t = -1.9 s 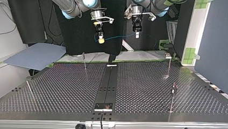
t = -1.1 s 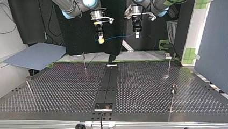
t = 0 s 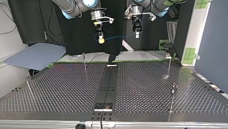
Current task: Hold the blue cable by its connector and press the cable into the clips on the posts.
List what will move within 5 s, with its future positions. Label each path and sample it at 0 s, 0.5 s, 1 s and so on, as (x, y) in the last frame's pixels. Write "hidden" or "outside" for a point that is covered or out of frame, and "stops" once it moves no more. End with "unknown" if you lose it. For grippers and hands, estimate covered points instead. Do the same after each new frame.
blue cable: (128, 36) (130, 33) (130, 31) (130, 30) (131, 30) (133, 32) (134, 34) (133, 37) (136, 44) (143, 54) (148, 61)
robot's left gripper: (137, 37) (137, 36) (139, 34) (141, 32) (141, 29) (144, 34) (145, 40) (149, 46) (159, 55) (170, 63) (172, 67)
robot's right gripper: (102, 41) (107, 35) (107, 35) (104, 33) (104, 34) (108, 39) (110, 46) (110, 50) (109, 55) (113, 58) (116, 65)

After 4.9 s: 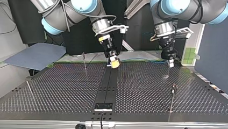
blue cable: (147, 60) (152, 65) (155, 69) (157, 73) (158, 76) (158, 78) (157, 81) (156, 84) (153, 87) (152, 88) (151, 89)
robot's left gripper: (171, 66) (180, 75) (188, 80) (190, 86) (192, 88) (192, 91) (194, 94) (193, 97) (196, 105) (191, 104) (189, 103)
robot's right gripper: (116, 64) (118, 66) (121, 70) (125, 72) (126, 74) (123, 76) (124, 78) (119, 84) (112, 90) stops

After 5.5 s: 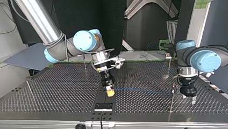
blue cable: (151, 92) (151, 88) (150, 85) (149, 81) (148, 81) (146, 80) (141, 78) (135, 75) (129, 68) (124, 61) (120, 58)
robot's left gripper: (189, 100) (185, 95) (184, 85) (178, 79) (176, 81) (173, 79) (161, 75) (150, 72) (152, 72) (164, 73) (186, 81)
robot's right gripper: (112, 91) (112, 91) (112, 91) (112, 90) (111, 90) (110, 89) (108, 89) (107, 90) (104, 90) stops

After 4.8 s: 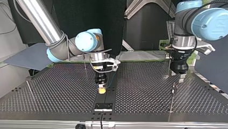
robot's left gripper: (178, 78) (186, 84) (181, 81) (180, 80) (180, 80) (179, 80) (178, 80) (177, 79) (169, 75) (158, 72) (148, 71)
robot's right gripper: (103, 89) (104, 88) (106, 88) (106, 88) (106, 88) (106, 88) (107, 87) (107, 87) (110, 87) (112, 88) (110, 85)

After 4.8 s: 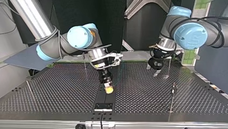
blue cable: (124, 59) (122, 55) stops
robot's left gripper: (152, 72) (144, 70) (139, 71) (135, 71) (134, 71) (129, 70) (125, 70) (123, 70) (121, 72) (119, 72) (115, 72)
robot's right gripper: (110, 88) (108, 84) (108, 83) (107, 83) (106, 84) (106, 84) (106, 84) (107, 83) (108, 83) stops

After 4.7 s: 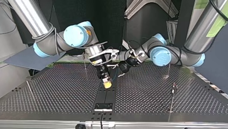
blue cable: (120, 54) (121, 55) (122, 56) (125, 61) (129, 64) (133, 70) (137, 74) (143, 73) (149, 71) (153, 69) (156, 67)
robot's left gripper: (117, 72) (114, 74) (116, 76) (120, 78) (126, 79) (135, 80) (146, 78) (157, 74) (171, 72) (180, 73) (183, 77)
robot's right gripper: (108, 83) (109, 83) (109, 83) (109, 83) (109, 82) (109, 82) (110, 80) (111, 79) (117, 77) (123, 74) (127, 72)

